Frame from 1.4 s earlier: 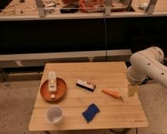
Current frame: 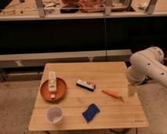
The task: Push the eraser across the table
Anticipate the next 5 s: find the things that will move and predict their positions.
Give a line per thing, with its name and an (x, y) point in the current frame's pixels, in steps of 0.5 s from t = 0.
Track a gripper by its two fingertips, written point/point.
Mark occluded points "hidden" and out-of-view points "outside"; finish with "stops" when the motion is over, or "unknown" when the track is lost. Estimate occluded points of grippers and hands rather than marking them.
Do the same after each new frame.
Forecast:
robot's right gripper: (129, 96)/(124, 78) (121, 94)/(116, 76) (116, 91)/(110, 74) (110, 91)/(104, 74) (107, 91)/(100, 75) (105, 91)/(98, 76) (103, 92)/(96, 77) (102, 92)/(95, 78) (101, 93)/(94, 78) (100, 93)/(94, 80) (98, 91)/(94, 82)

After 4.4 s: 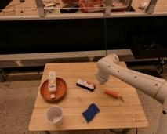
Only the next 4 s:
black and white eraser: (86, 85) (86, 85) (86, 85) (86, 85) (85, 85) (83, 84) (82, 83) (81, 82) (80, 82)
robot's right gripper: (100, 93)/(94, 79) (99, 92)/(93, 81) (96, 88)/(95, 85) (96, 86)/(95, 85) (94, 85)/(94, 84) (92, 86)/(92, 85) (89, 88)/(89, 87) (86, 89)/(85, 88) (83, 88)/(82, 87)

